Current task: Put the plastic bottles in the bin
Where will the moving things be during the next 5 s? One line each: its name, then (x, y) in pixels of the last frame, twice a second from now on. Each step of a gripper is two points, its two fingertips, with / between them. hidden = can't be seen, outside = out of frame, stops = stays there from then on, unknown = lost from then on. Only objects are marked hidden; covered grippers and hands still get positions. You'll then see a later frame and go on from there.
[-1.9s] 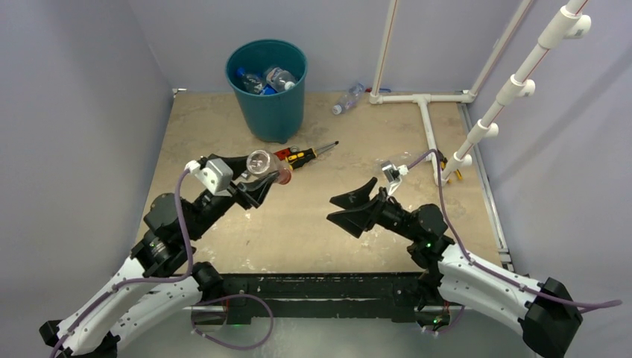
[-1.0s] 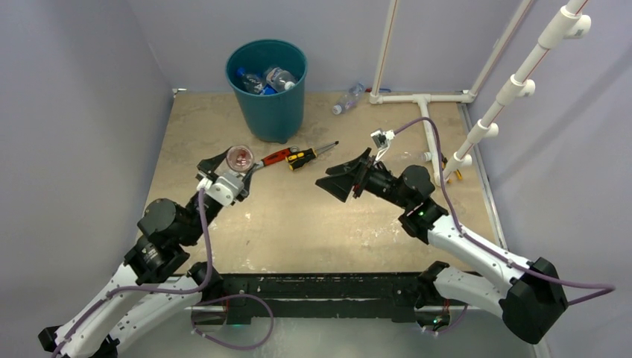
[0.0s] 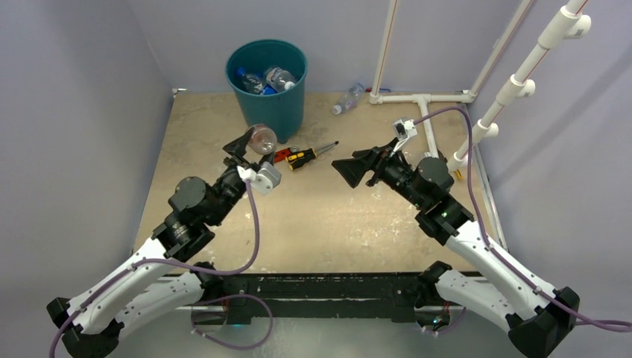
clear bottle with red cap and label: (262, 139) (263, 133) (294, 138) (321, 145) (325, 159) (329, 168) (329, 169) (326, 159) (321, 138) (358, 163) (404, 188)
robot's left gripper: (257, 129)/(273, 144) (260, 125)/(273, 139) (306, 127)/(309, 138) (333, 156)/(333, 166) (339, 170)/(335, 179) (340, 174)/(335, 183) (340, 175)/(335, 184) (339, 168)/(335, 187) (321, 164)/(328, 189) (297, 170)/(320, 196) (292, 188)/(322, 203)
robot's right gripper: (334, 160)/(354, 152) (345, 148)/(365, 146) (355, 115)/(369, 115) (333, 105)/(346, 103) (319, 133)/(335, 126) (304, 143)/(317, 137) (305, 146)/(312, 141) (317, 128)/(325, 122) (342, 110)/(352, 103) (354, 67)/(355, 67) (350, 100)/(351, 100)

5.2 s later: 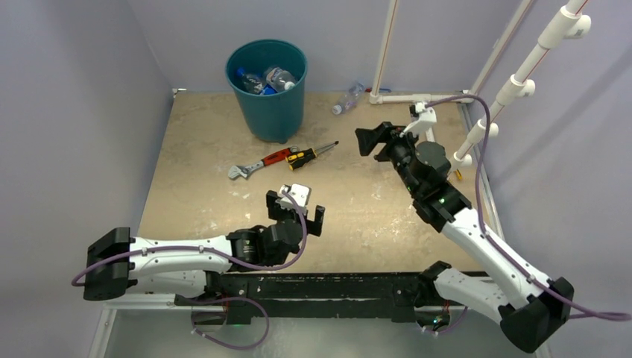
robot's left gripper: (289, 196)/(321, 206) (283, 202)/(314, 204) (288, 202)/(317, 203) (294, 208)/(322, 209) (295, 209)/(323, 210) (297, 212)/(325, 214) (296, 212)/(324, 213) (298, 213)/(324, 214) (301, 216)/(327, 217) stops
robot's right gripper: (358, 128)/(381, 128) (379, 171)/(401, 186) (402, 173)/(414, 197) (415, 179)/(421, 205) (432, 175)/(434, 201) (429, 174)/(430, 199) (425, 173)/(426, 188) (427, 171)/(430, 187) (421, 173)/(422, 200) (423, 164)/(419, 186) (421, 171)/(419, 187)

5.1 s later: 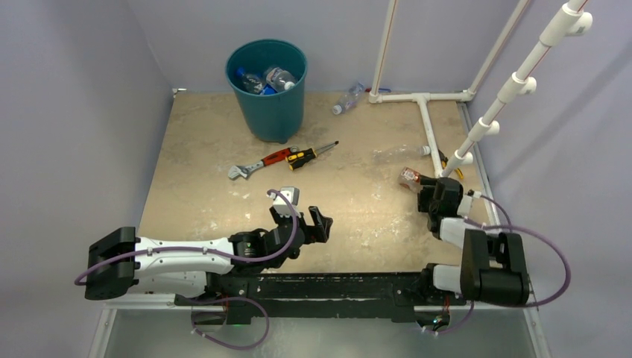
clear bottle with red cap and label: (419, 184) (401, 192) (351, 219) (333, 208) (332, 206) (334, 218) (332, 224) (327, 225) (326, 225) (323, 220) (317, 186)
robot's left gripper: (304, 217)/(330, 218) (304, 217)/(330, 218) (286, 208)/(315, 209) (288, 210)/(316, 217) (306, 197)/(332, 202) (312, 213)/(333, 216) (317, 215)/(337, 221) (288, 208)/(307, 210) (276, 213)/(297, 214) (268, 216)/(289, 216) (256, 210)/(276, 209)
robot's right gripper: (421, 177)/(420, 193) (405, 187)/(411, 199) (362, 221)/(366, 222) (345, 213)/(364, 215) (345, 212)/(362, 218) (345, 210)/(362, 219) (343, 212)/(360, 220) (324, 221)/(346, 223) (313, 222)/(337, 226) (315, 224)/(331, 225) (306, 188)/(318, 187)

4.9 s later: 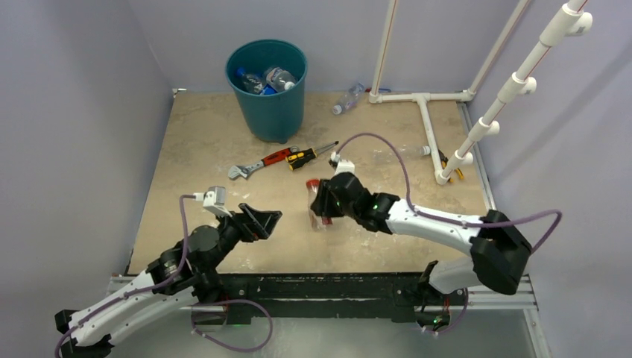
clear bottle with red cap and label: (319, 205) (303, 55) (282, 42) (256, 73) stops
robot's left gripper: (259, 212)/(280, 211) (234, 205)/(255, 201) (221, 202)/(240, 196) (225, 202)/(246, 196) (234, 199)/(257, 194) (248, 197)/(271, 193) (273, 201)/(297, 200) (283, 205)/(305, 205) stops
robot's right gripper: (312, 205)/(325, 204) (298, 53)/(311, 54) (279, 42)/(291, 43) (266, 48)/(289, 47) (282, 19)/(310, 18) (304, 89)/(330, 94) (341, 115)/(364, 128) (369, 151)/(382, 173) (374, 149)/(381, 174) (378, 139)/(379, 164) (377, 146)/(378, 161)

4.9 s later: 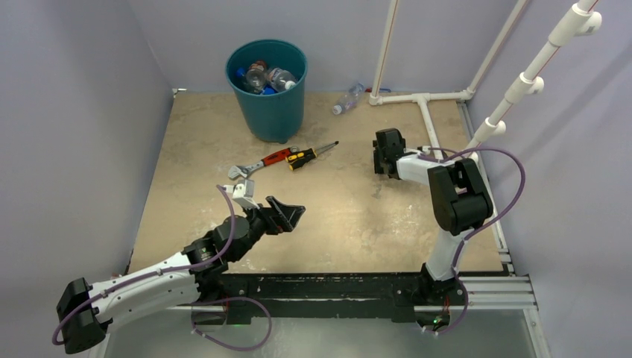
clear bottle with white cap: (401, 154) (386, 156) (355, 168) (331, 184) (323, 194) (325, 195) (322, 194) (272, 99) (254, 49) (265, 55) (260, 48)
robot's left gripper: (283, 208)/(303, 206) (283, 209)/(303, 207) (280, 199)/(301, 197) (276, 175)/(301, 176) (299, 156)/(327, 165) (320, 157)/(339, 164) (325, 157)/(334, 161) (251, 50)/(265, 50) (220, 8)/(230, 6) (246, 24)/(255, 23) (237, 21)/(246, 20)
robot's right gripper: (377, 145)/(378, 162) (358, 155)/(363, 168) (327, 188)/(339, 195) (320, 216)/(333, 212) (318, 229)/(327, 219) (322, 229)/(331, 218) (320, 236)/(338, 216) (322, 224)/(341, 205) (343, 216)/(361, 202) (346, 214)/(367, 204) (348, 212)/(369, 203)

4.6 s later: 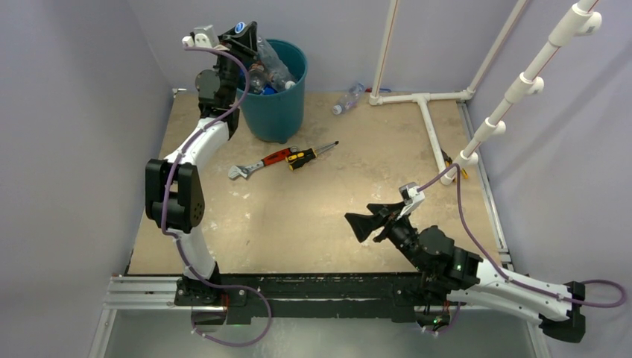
clear bottle with white cap: (269, 58) (257, 45) (262, 53) (268, 62) (266, 66) stops
robot's left gripper: (245, 22)/(253, 22) (232, 15)/(241, 14) (251, 28)/(259, 27) (246, 30)/(270, 28) (192, 1)/outside (208, 80)/(227, 68) (224, 149)/(240, 134) (221, 171)/(238, 156) (221, 175)/(239, 161) stops
robot's right gripper: (346, 213)/(367, 204) (347, 212)/(368, 203) (342, 213)/(365, 204) (339, 213)/(362, 204) (322, 199)/(349, 190) (334, 146)/(359, 155) (329, 113)/(345, 131) (338, 110)/(349, 128) (332, 102)/(341, 119) (334, 105)/(338, 118) (336, 112)/(338, 117)

